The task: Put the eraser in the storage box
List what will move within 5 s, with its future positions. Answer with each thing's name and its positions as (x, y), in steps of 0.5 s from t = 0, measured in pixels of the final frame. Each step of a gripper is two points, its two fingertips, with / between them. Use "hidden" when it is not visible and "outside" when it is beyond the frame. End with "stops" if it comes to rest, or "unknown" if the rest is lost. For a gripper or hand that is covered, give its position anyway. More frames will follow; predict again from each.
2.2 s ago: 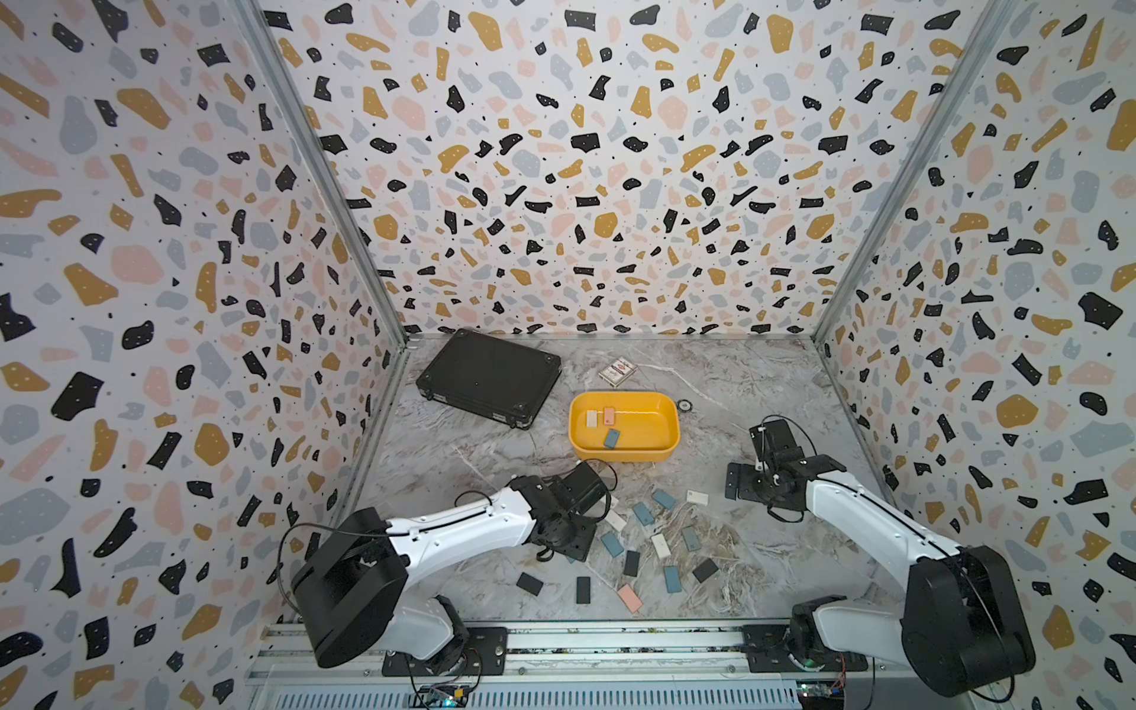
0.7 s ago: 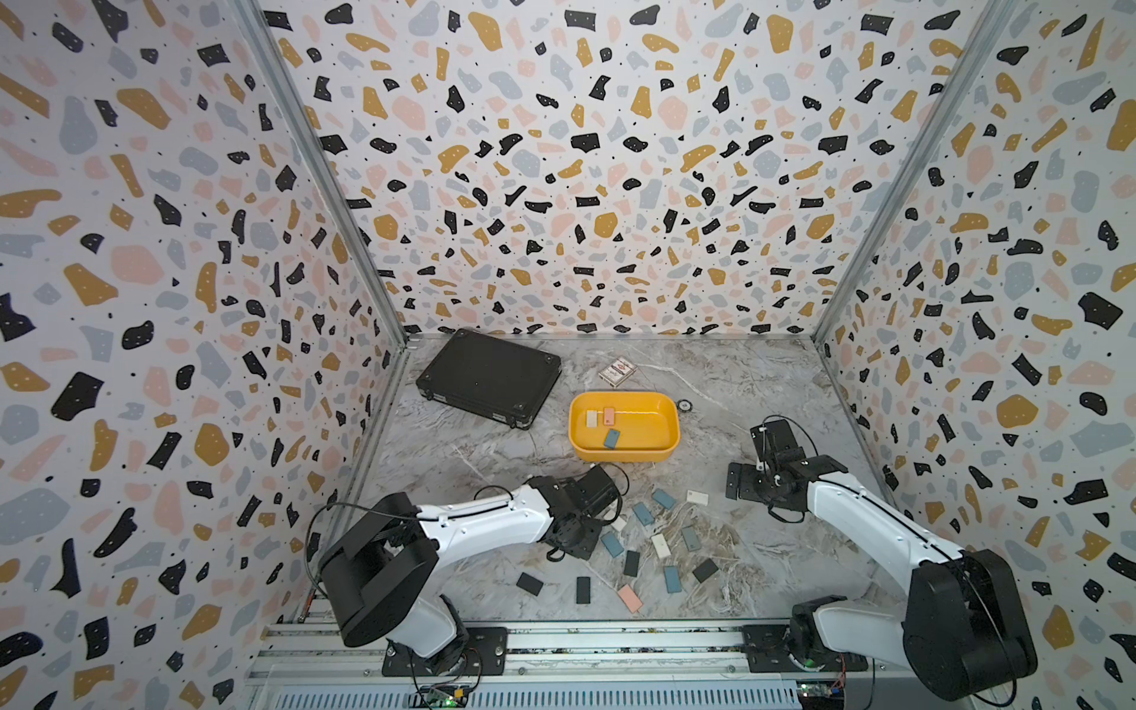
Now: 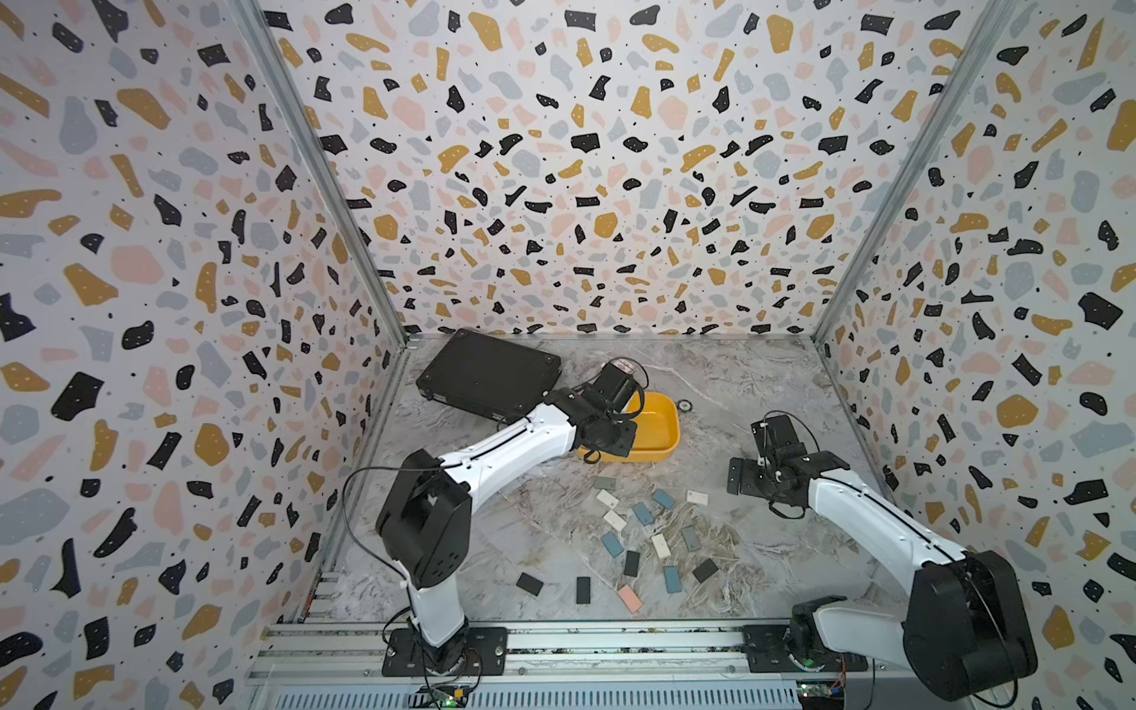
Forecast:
robot's left gripper: (615, 437)/(625, 441) (623, 414)/(633, 417) (629, 412)/(639, 414) (628, 416)/(638, 418) (623, 420)/(636, 422) (620, 416)/(642, 420) (591, 389)/(625, 393) (549, 461)/(585, 464) (516, 464)/(560, 460) (501, 467)/(545, 459) (498, 468)/(541, 460)
robot's right gripper: (731, 478)/(776, 489) (730, 475)/(774, 485) (728, 477)/(773, 487) (728, 477)/(772, 487) (728, 478)/(772, 488) (727, 478)/(771, 488) (725, 477)/(769, 487) (714, 478)/(757, 484) (690, 498)/(727, 493) (699, 514)/(736, 507) (694, 513)/(732, 507)

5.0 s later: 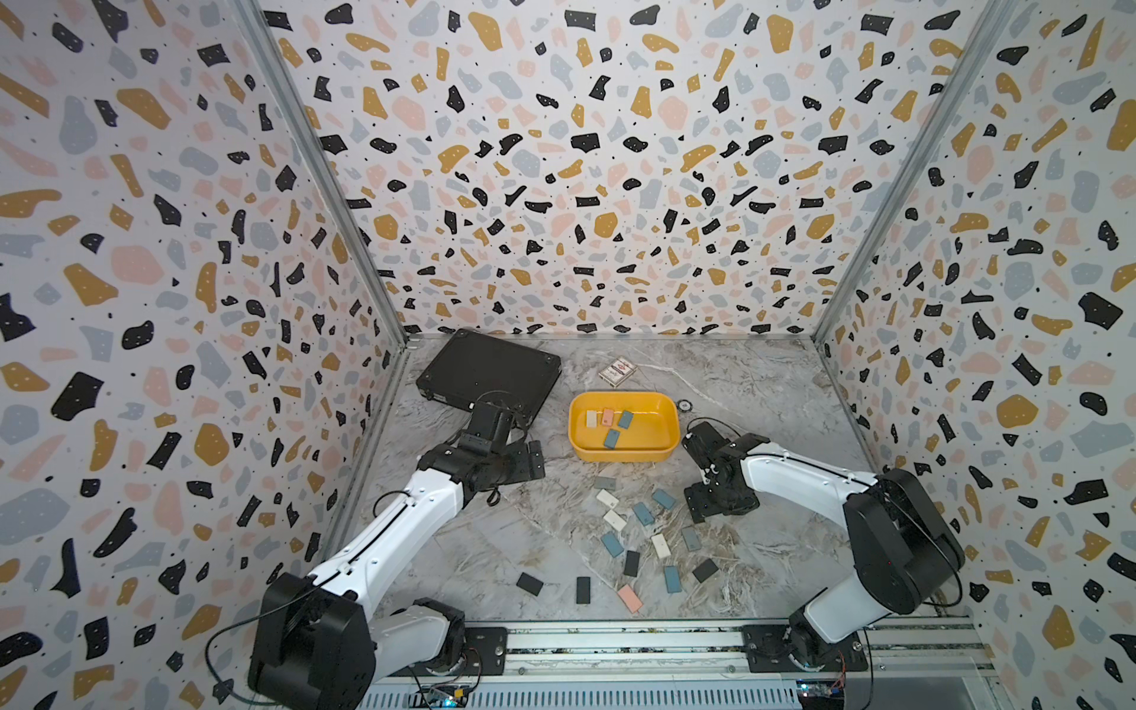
robot's left gripper: (498, 468)/(541, 460) (501, 469)/(544, 461) (504, 470)/(546, 461) (505, 470)/(547, 462) (505, 470)/(547, 462) (504, 468)/(546, 460) (496, 424)/(539, 414) (492, 419)/(533, 407) (498, 418)/(538, 406) stops
robot's right gripper: (695, 514)/(732, 508) (692, 503)/(729, 498) (690, 494)/(724, 490) (691, 495)/(711, 493) (693, 494)/(703, 493) (701, 490)/(710, 489) (689, 437)/(697, 436) (666, 421)/(674, 420) (652, 419)/(660, 418) (644, 416)/(651, 415) (635, 423)/(649, 421)

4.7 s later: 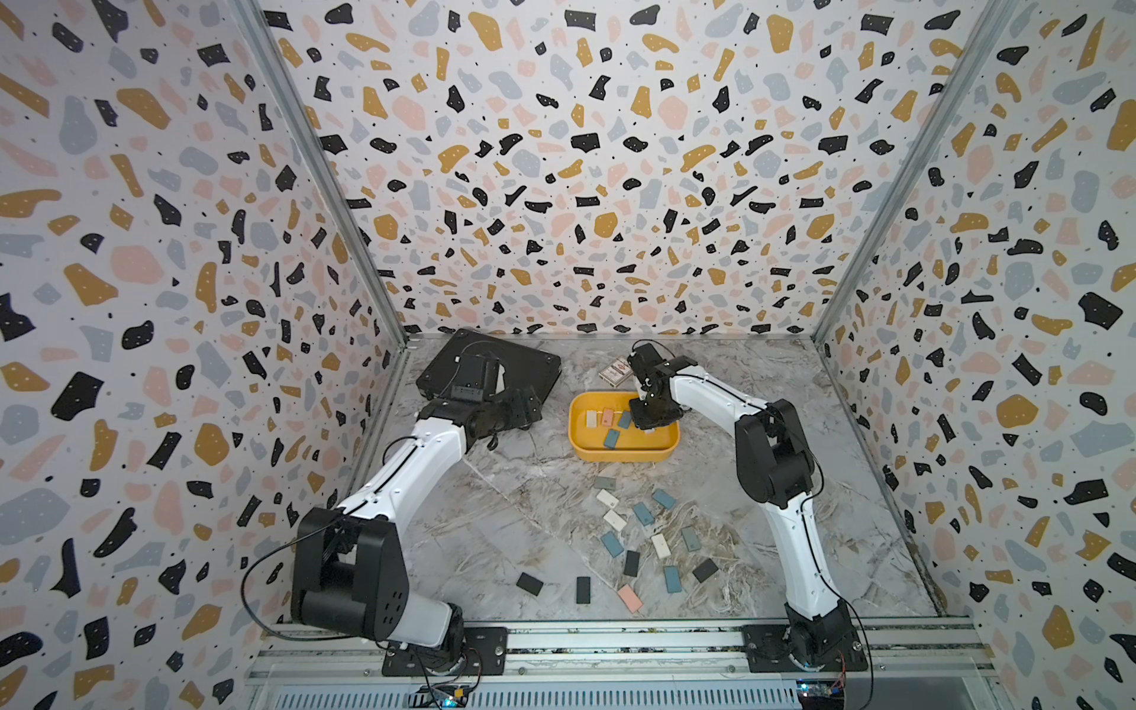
robot's right gripper: (640, 422)/(647, 421) (631, 423)/(650, 420) (662, 463)/(687, 457) (671, 509)/(696, 499) (660, 513)/(685, 502) (662, 507)/(676, 501) (664, 505)/(673, 502) (658, 504)/(675, 496) (657, 498)/(665, 494) (649, 454)/(658, 451) (613, 426)/(621, 423)

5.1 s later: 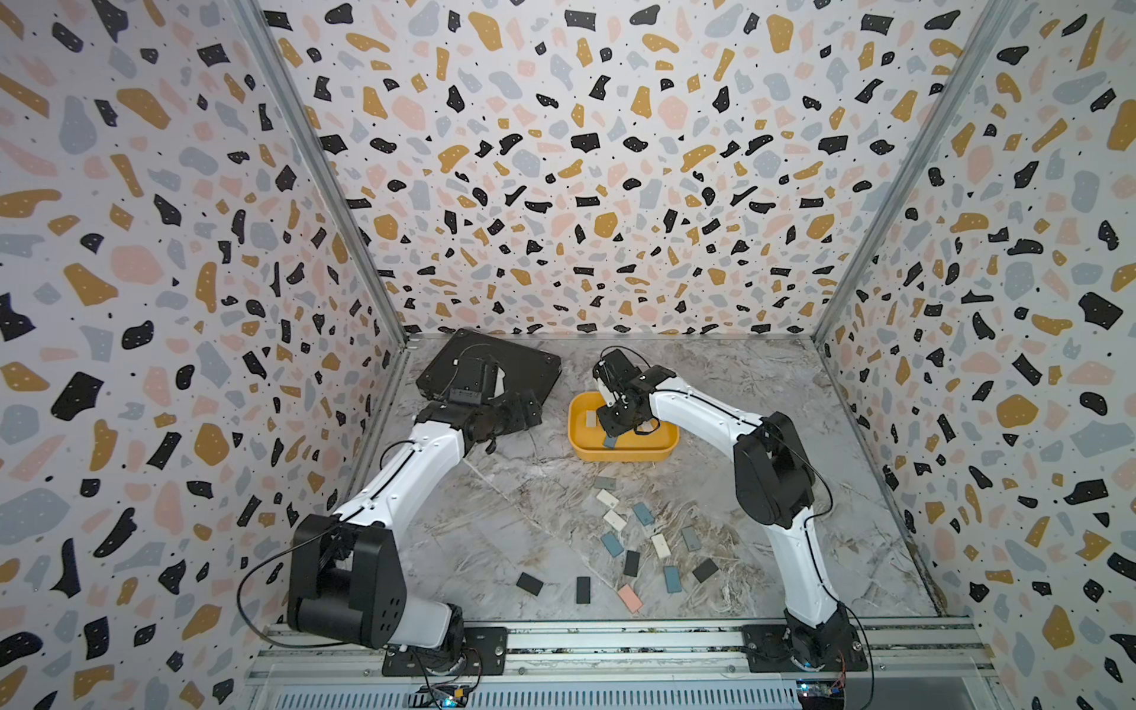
robot's right gripper: (607, 423)/(614, 420) (589, 411)/(597, 408) (584, 420)/(596, 416) (591, 423)/(608, 416) (644, 465)/(667, 456) (647, 508)/(670, 499) (638, 523)/(661, 513) (636, 525)/(657, 516) (640, 521)/(649, 517) (623, 469)/(632, 465) (609, 430)/(617, 426)

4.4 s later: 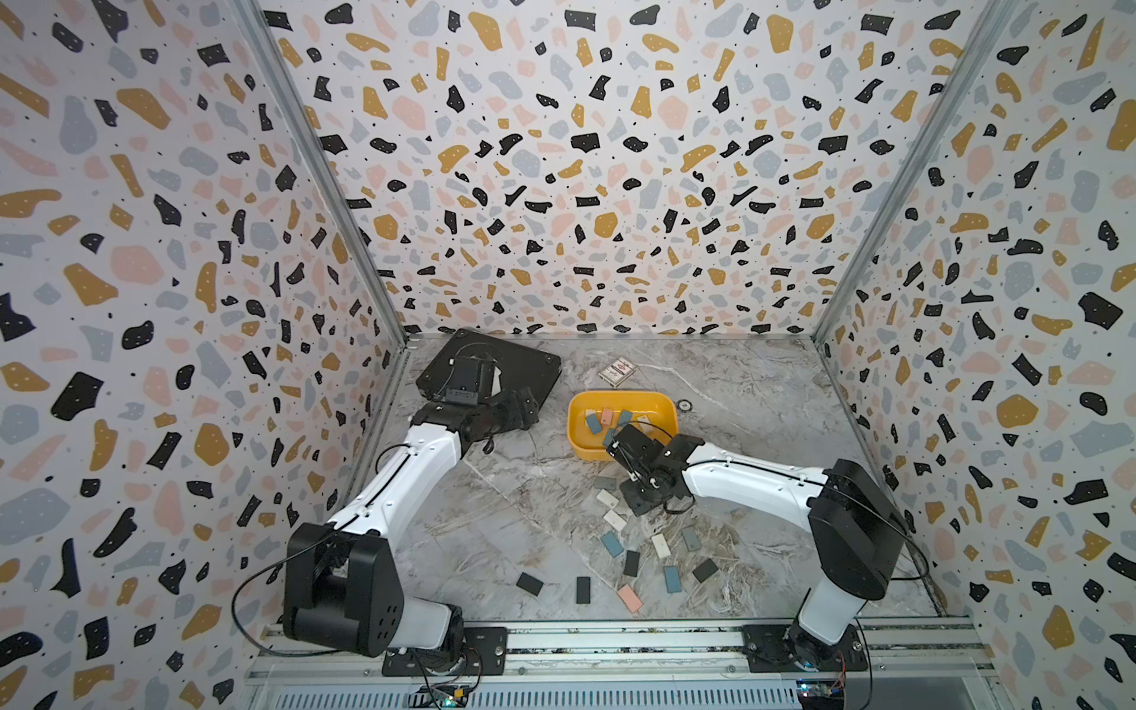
robot's right gripper: (635, 497)/(644, 493) (609, 427)/(617, 424) (606, 425)/(614, 422) (605, 428)/(613, 425) (604, 423)/(612, 419) (601, 420)/(611, 416) (599, 419)/(616, 413) (619, 432)/(642, 422) (619, 500)/(641, 487) (610, 511)/(631, 500) (607, 511)/(627, 500)

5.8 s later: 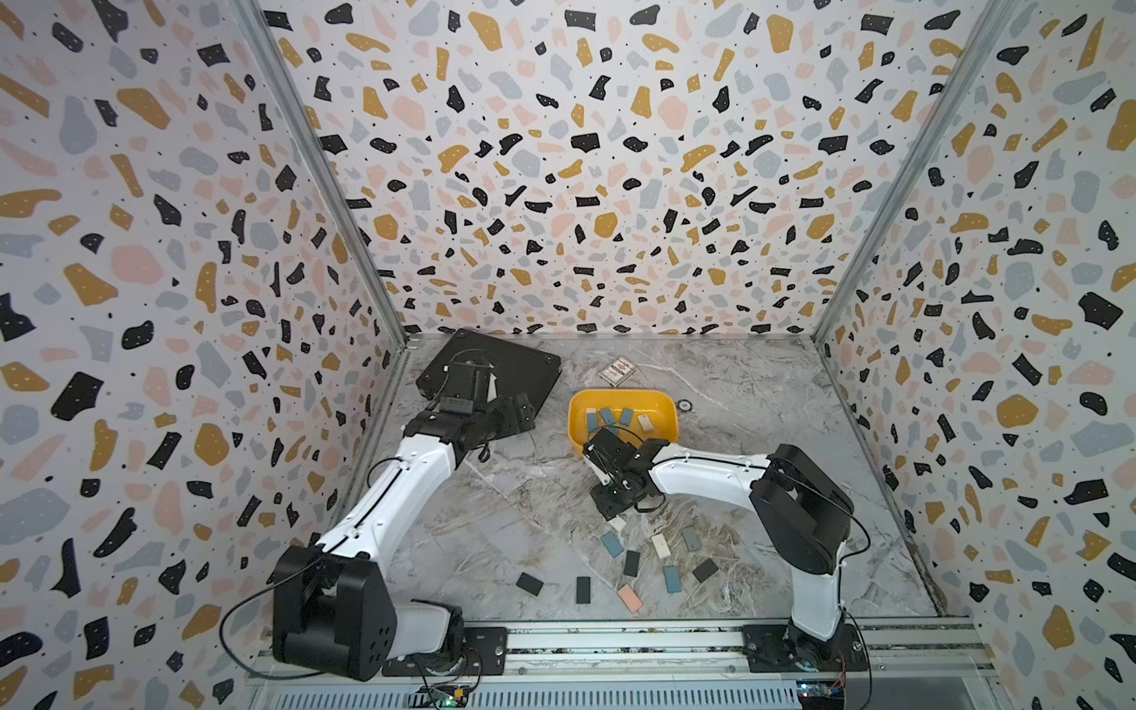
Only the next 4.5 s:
robot's right gripper: (597, 508)/(616, 498) (602, 503)/(610, 499) (604, 488)/(612, 484) (610, 424)/(619, 420) (620, 419)/(628, 416) (625, 413)/(633, 411) (621, 416)/(629, 414) (618, 419)/(633, 414) (627, 407)/(649, 401) (627, 473)/(649, 462)

